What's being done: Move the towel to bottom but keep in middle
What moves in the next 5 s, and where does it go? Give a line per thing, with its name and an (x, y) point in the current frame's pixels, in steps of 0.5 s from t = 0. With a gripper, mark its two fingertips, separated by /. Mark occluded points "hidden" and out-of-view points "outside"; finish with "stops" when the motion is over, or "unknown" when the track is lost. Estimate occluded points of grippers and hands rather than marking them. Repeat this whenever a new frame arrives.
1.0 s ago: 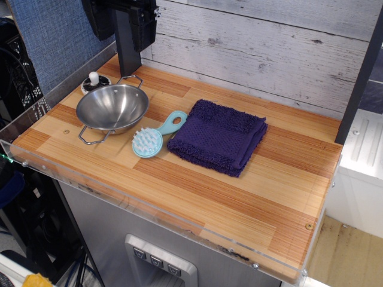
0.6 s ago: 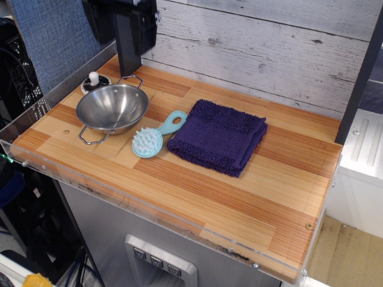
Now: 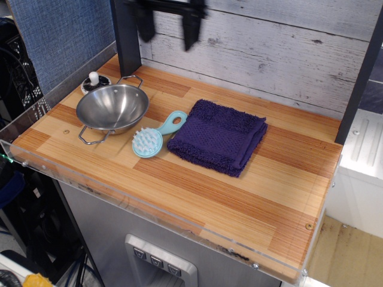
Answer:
purple folded towel: (217, 137) (217, 137) (217, 137) (217, 137) (217, 137) (217, 138) (214, 145) (195, 178) (187, 183) stops
black robot gripper: (147, 41)/(188, 50) (167, 78)/(207, 92) (177, 108)/(215, 125) (183, 124)/(220, 140) (183, 130)/(218, 146) (183, 131)/(218, 148) (180, 135)/(213, 155) (158, 165)/(190, 189) (145, 178)/(179, 202) (146, 133)/(188, 151) (150, 67)/(196, 77)

